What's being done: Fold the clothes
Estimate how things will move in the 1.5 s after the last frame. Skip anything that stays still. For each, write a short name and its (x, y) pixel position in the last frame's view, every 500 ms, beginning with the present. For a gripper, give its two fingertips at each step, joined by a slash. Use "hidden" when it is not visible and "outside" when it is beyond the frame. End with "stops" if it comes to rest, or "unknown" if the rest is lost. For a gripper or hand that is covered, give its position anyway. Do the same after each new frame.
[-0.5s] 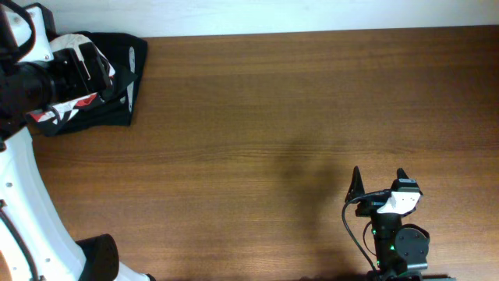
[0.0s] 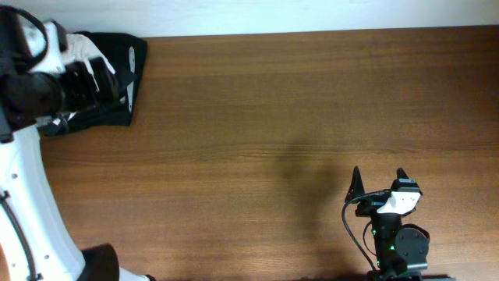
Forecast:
robot's left gripper: (73, 100)/(119, 85) (113, 140)/(156, 139) (129, 168)/(171, 172) (138, 178)/(177, 181)

